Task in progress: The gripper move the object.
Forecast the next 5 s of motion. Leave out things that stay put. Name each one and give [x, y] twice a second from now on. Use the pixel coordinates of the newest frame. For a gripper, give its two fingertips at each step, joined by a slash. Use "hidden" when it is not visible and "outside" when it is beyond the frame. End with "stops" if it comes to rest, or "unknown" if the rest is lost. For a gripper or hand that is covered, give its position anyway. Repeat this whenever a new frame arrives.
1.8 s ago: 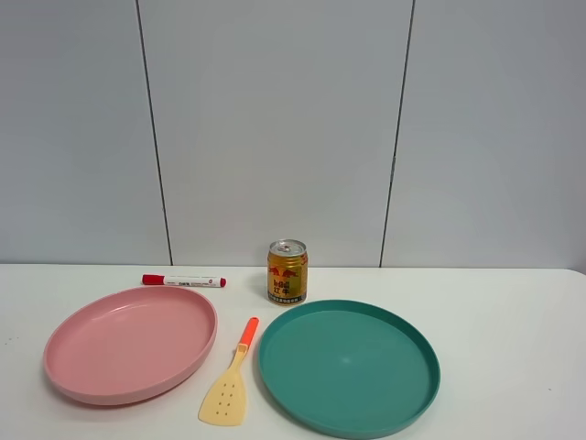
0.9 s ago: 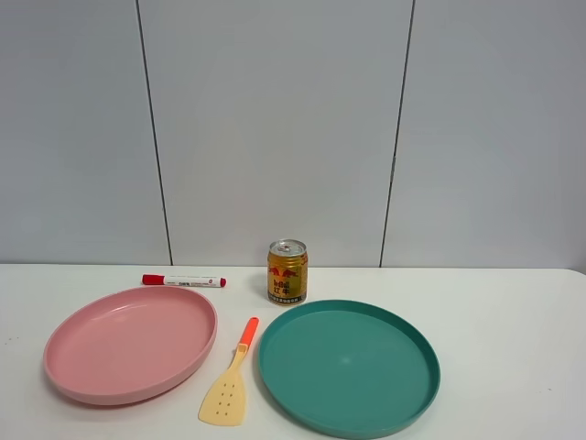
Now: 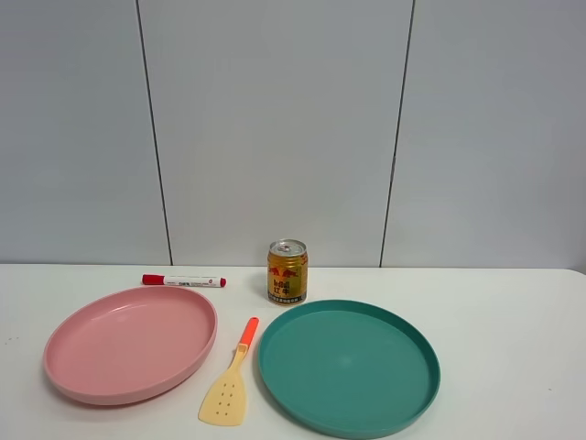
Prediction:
black robot gripper: outside [147, 187]/[143, 181] [187, 224]/[179, 217] [222, 240]/[207, 234] [240, 255]/[223, 248] [263, 267]/[244, 259] [280, 271]/[262, 260] [303, 282]/[280, 268] [312, 286]/[287, 272] [307, 284]/[282, 269] [312, 279]/[284, 265]

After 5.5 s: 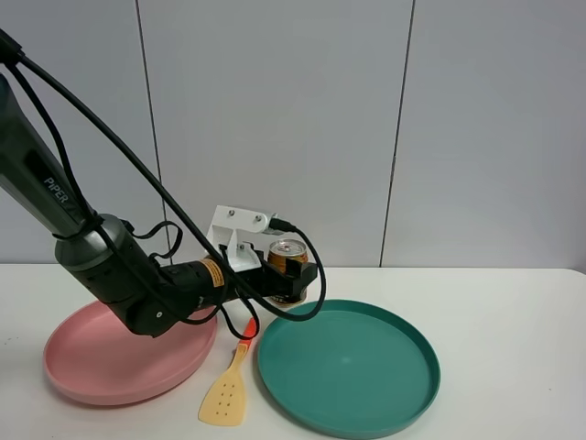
gold Red Bull can: [287, 272] [287, 272] [287, 272] [287, 272] [287, 272] [287, 272] [289, 272] [290, 271] [292, 268] [292, 259] [269, 245]
black robot gripper: [317, 271]/[286, 258] [319, 273]/[287, 261] [321, 274]/[289, 261] [325, 272]/[291, 259] [326, 274]/[293, 261] [325, 276]/[294, 262] [322, 276]/[294, 263] [321, 273]/[295, 261] [321, 270]/[296, 258] [321, 260]/[296, 249] [299, 246]/[275, 236]

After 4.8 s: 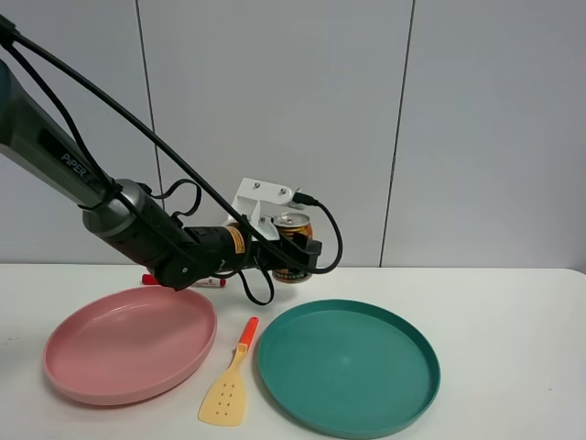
gold Red Bull can: [291, 247] [236, 241] [163, 256] [122, 273] [118, 283] [123, 312] [123, 321] stops
black robot gripper: [321, 248]/[296, 238] [266, 242]/[245, 233] [197, 254]/[179, 245] [160, 269]/[143, 258] [157, 278]/[140, 267] [160, 307]/[143, 295] [159, 314]/[142, 302] [164, 315]/[143, 300] [172, 314]/[145, 294] [167, 255]/[144, 246] [151, 180]/[131, 180]

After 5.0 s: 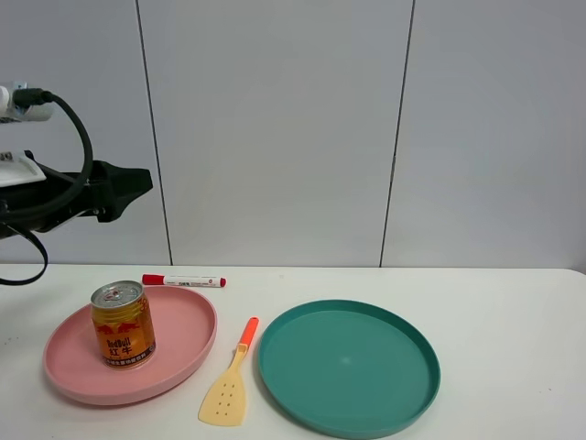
black robot gripper: [151, 180]/[131, 180] [125, 125]/[112, 129] [71, 91]/[64, 95] outside outside outside outside outside outside outside outside

